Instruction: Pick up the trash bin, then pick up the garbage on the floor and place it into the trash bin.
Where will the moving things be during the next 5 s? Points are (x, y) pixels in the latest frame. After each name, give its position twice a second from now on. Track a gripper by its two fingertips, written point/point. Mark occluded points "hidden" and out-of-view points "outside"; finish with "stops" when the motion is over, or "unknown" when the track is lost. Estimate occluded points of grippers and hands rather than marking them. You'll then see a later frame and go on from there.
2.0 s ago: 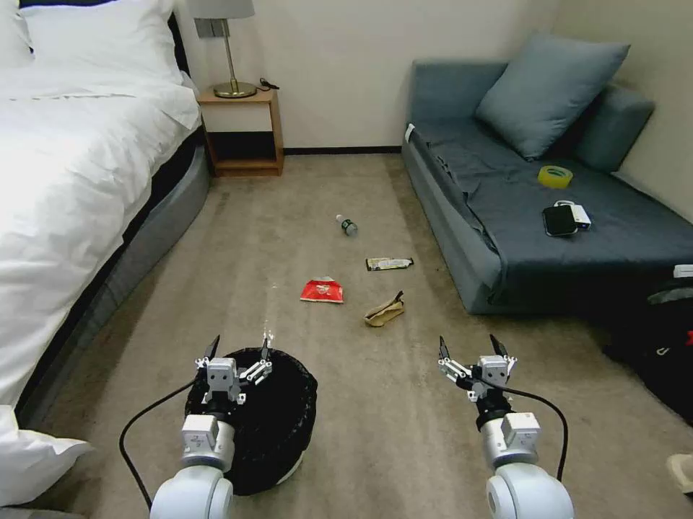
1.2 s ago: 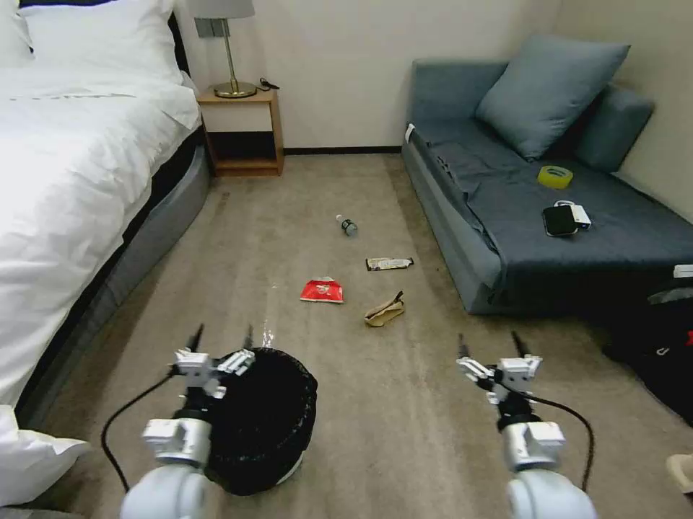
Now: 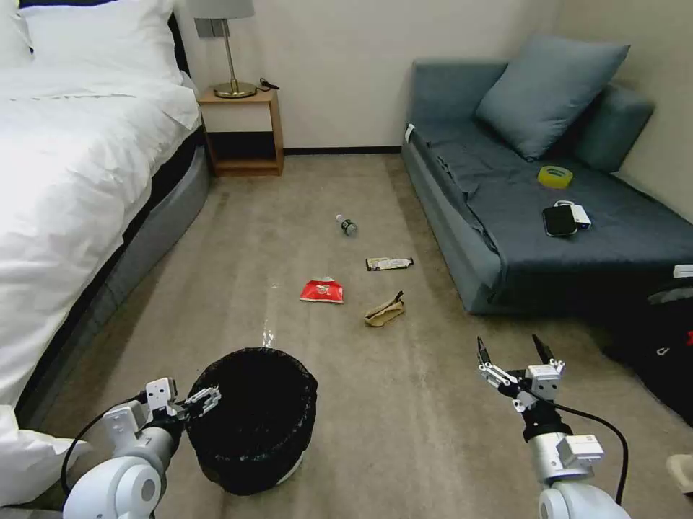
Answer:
trash bin with black liner: (252, 421) (259, 417) (266, 413) (273, 398) (271, 381) (266, 376) (260, 370) (255, 365) (250, 360) (245, 357) (241, 360)
crumpled brown paper bag: (384, 310) (384, 310) (384, 310) (384, 310) (386, 327) (390, 354) (393, 381) (396, 408) (400, 436) (401, 450) (401, 448)
red snack packet: (322, 291) (322, 291) (322, 291) (322, 291) (321, 305) (320, 329) (318, 353) (317, 377) (316, 401) (315, 414) (315, 412)
yellow and white snack wrapper: (390, 264) (390, 264) (390, 264) (390, 264) (392, 275) (394, 293) (397, 311) (400, 330) (403, 348) (405, 358) (405, 356)
robot's left gripper: (176, 398)/(220, 383) (196, 403)/(227, 391) (214, 394)/(221, 392) (224, 375)/(226, 374) (213, 353)/(215, 352) (201, 346)/(204, 345) (194, 344)/(196, 344) (195, 343)/(197, 342) (193, 341)/(196, 340) (190, 341)/(192, 340) (185, 345)/(187, 344)
robot's right gripper: (534, 339)/(481, 342) (540, 340)/(487, 341) (544, 340)/(492, 339) (544, 340)/(491, 339) (523, 333)/(471, 339) (506, 336)/(456, 346) (504, 338)/(454, 349) (508, 338)/(459, 348) (505, 338)/(455, 347) (473, 374)/(431, 375) (436, 411)/(399, 399)

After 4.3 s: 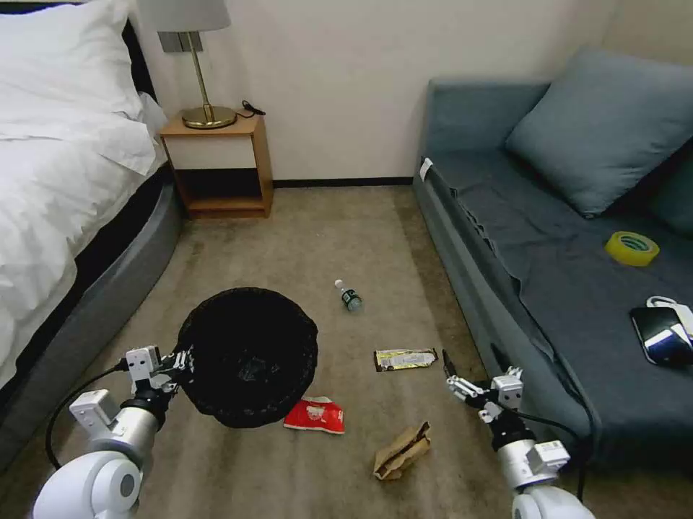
trash bin with black liner: (247, 357) (241, 358) (239, 363) (229, 367) (219, 371) (220, 370) (221, 368) (228, 369) (243, 374) (258, 378) (258, 378)
crumpled brown paper bag: (402, 452) (401, 448) (401, 448) (401, 448) (401, 448) (403, 448) (405, 448) (394, 420) (362, 349) (331, 279) (311, 312)
robot's left gripper: (192, 340)/(194, 340) (186, 341)/(188, 341) (186, 347)/(188, 346) (178, 354)/(180, 354) (167, 355)/(169, 355) (167, 352)/(169, 351) (168, 353)/(170, 352) (175, 351)/(177, 350) (192, 352)/(194, 352) (211, 356)/(213, 355) (219, 357)/(220, 357)
robot's right gripper: (493, 348)/(446, 355) (447, 404)/(408, 397) (448, 416)/(410, 403) (432, 422)/(395, 407) (433, 437)/(396, 422) (422, 440)/(394, 429) (414, 438)/(406, 435) (426, 414)/(426, 414) (405, 314)/(405, 314) (338, 262)/(338, 262) (284, 300)/(284, 300)

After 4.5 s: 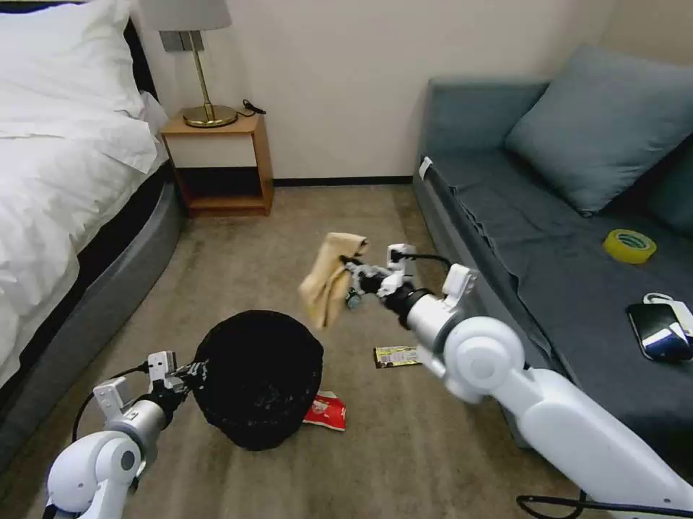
trash bin with black liner: (258, 378) (258, 378) (258, 377) (258, 376) (222, 373) (196, 370) (175, 371) (166, 373) (163, 377) (171, 377) (179, 375)
crumpled brown paper bag: (331, 279) (311, 312) (290, 346) (270, 379) (233, 387) (208, 388) (189, 389) (180, 391) (178, 395) (186, 394) (194, 392)
red snack packet: (315, 412) (315, 412) (315, 412) (315, 412) (315, 412) (315, 412) (315, 412) (315, 412) (315, 412) (317, 408) (318, 364)
robot's left gripper: (211, 356)/(213, 355) (219, 357)/(220, 357) (217, 358)/(219, 357) (208, 356)/(210, 356) (170, 355)/(172, 355) (144, 357)/(146, 356) (118, 359)/(120, 358) (110, 364)/(112, 363) (108, 369)/(110, 368) (117, 368)/(119, 367) (125, 365)/(127, 364)
robot's right gripper: (338, 262)/(338, 262) (284, 300)/(284, 300) (271, 328)/(264, 332) (278, 323)/(250, 342) (314, 283)/(278, 303) (334, 341)/(306, 365) (312, 361)/(288, 386) (337, 375)/(318, 401) (342, 389)/(324, 415) (336, 395)/(328, 407) (330, 387)/(330, 387)

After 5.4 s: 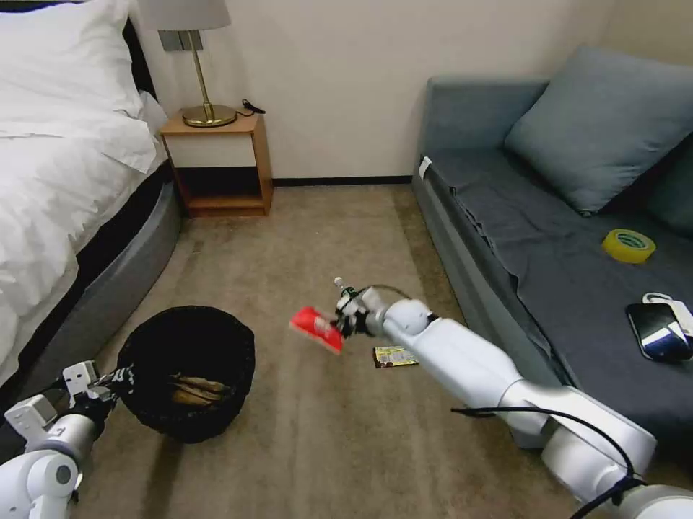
trash bin with black liner: (185, 373) (217, 375) (230, 376) (238, 377) (244, 377) (241, 376) (241, 371) (239, 368) stops
crumpled brown paper bag: (200, 390) (227, 392) (239, 393) (248, 394) (255, 394) (251, 392) (253, 386) (253, 382) stops
red snack packet: (318, 329) (323, 264) (290, 281) (247, 318) (216, 355) (232, 390) (236, 393) (235, 389) stops
robot's left gripper: (134, 361)/(136, 360) (170, 362)/(171, 361) (198, 358)/(200, 357) (199, 359)/(200, 358) (194, 358)/(196, 357) (190, 356)/(192, 356) (191, 354)/(193, 353) (193, 353)/(194, 352) (183, 353)/(185, 352) stops
robot's right gripper: (335, 320)/(335, 321) (349, 252)/(349, 252) (288, 260)/(287, 260) (226, 346)/(226, 346) (240, 342)/(235, 350) (252, 296)/(227, 323) (389, 264)/(351, 291) (441, 274)/(397, 297) (462, 319)/(412, 332) (471, 324)/(419, 338) (469, 325)/(418, 339)

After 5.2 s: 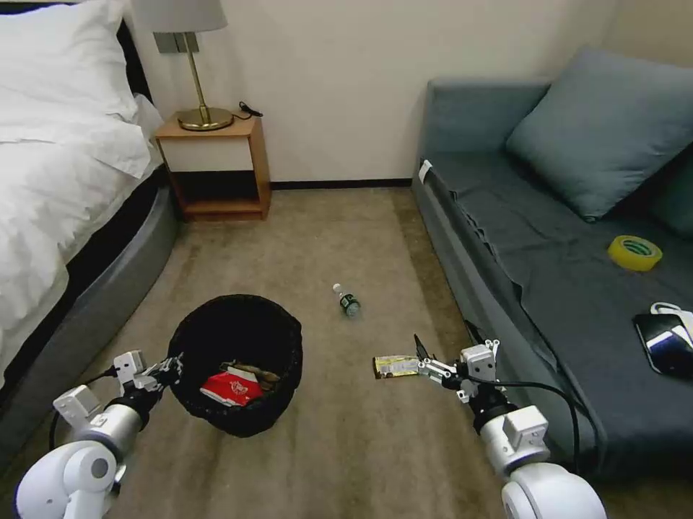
trash bin with black liner: (235, 364) (235, 364) (236, 364) (236, 361) (233, 358) (227, 360) (220, 365) (217, 368) (214, 371) stops
crumpled brown paper bag: (250, 378) (250, 378) (251, 378) (251, 375) (249, 370) (244, 372) (236, 377) (233, 380) (230, 382) stops
red snack packet: (232, 386) (232, 386) (233, 386) (234, 384) (232, 381) (227, 382) (220, 387) (217, 390) (214, 392) stops
yellow and white snack wrapper: (405, 365) (407, 380) (409, 392) stops
robot's left gripper: (185, 349)/(186, 348) (185, 349)/(186, 348) (186, 349)/(187, 348) (190, 347)/(192, 346) (187, 342)/(189, 342) (177, 346)/(179, 346) (170, 353)/(172, 352) (165, 356)/(167, 356) (158, 361)/(159, 360) stops
robot's right gripper: (469, 325)/(418, 340) (468, 326)/(417, 340) (459, 325)/(410, 340) (435, 320)/(395, 337) (419, 313)/(387, 329) (408, 346)/(385, 368) (394, 370)/(374, 395) (385, 377)/(367, 406) (402, 376)/(384, 405) (403, 378)/(385, 406) (406, 380)/(388, 407)

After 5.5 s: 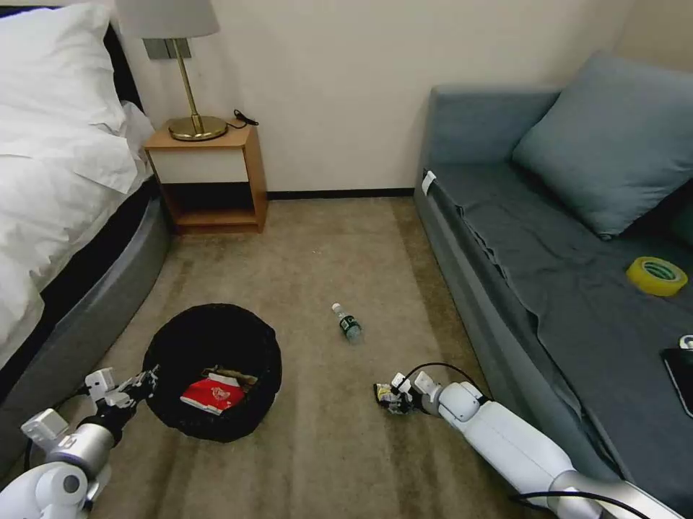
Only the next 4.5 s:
trash bin with black liner: (212, 372) (215, 370) (221, 371) (233, 371) (247, 371) (266, 363) (269, 361) stops
crumpled brown paper bag: (228, 384) (232, 382) (237, 382) (246, 384) (257, 385) (275, 376) (279, 375) (280, 377) stops
red snack packet: (212, 394) (215, 391) (221, 391) (231, 393) (244, 392) (262, 383) (266, 381) (264, 385) stops
yellow and white snack wrapper: (407, 396) (408, 394) (421, 389) (399, 334) (331, 281) (243, 297) (229, 332) (267, 351) (280, 364) (285, 368)
robot's left gripper: (162, 361)/(163, 360) (164, 359)/(166, 358) (170, 358)/(172, 357) (186, 360)/(187, 359) (201, 358)/(202, 357) (222, 343)/(223, 343) (222, 343)/(223, 342) (222, 344)/(224, 344) (226, 348)/(227, 347) (222, 350)/(223, 350)
robot's right gripper: (401, 390)/(390, 406) (400, 393)/(395, 400) (409, 386)/(409, 386) (388, 320)/(388, 321) (314, 259)/(314, 259) (225, 280)/(225, 280) (231, 334)/(230, 335) (289, 324)/(269, 338) (315, 326)/(284, 356) (307, 287)/(279, 330)

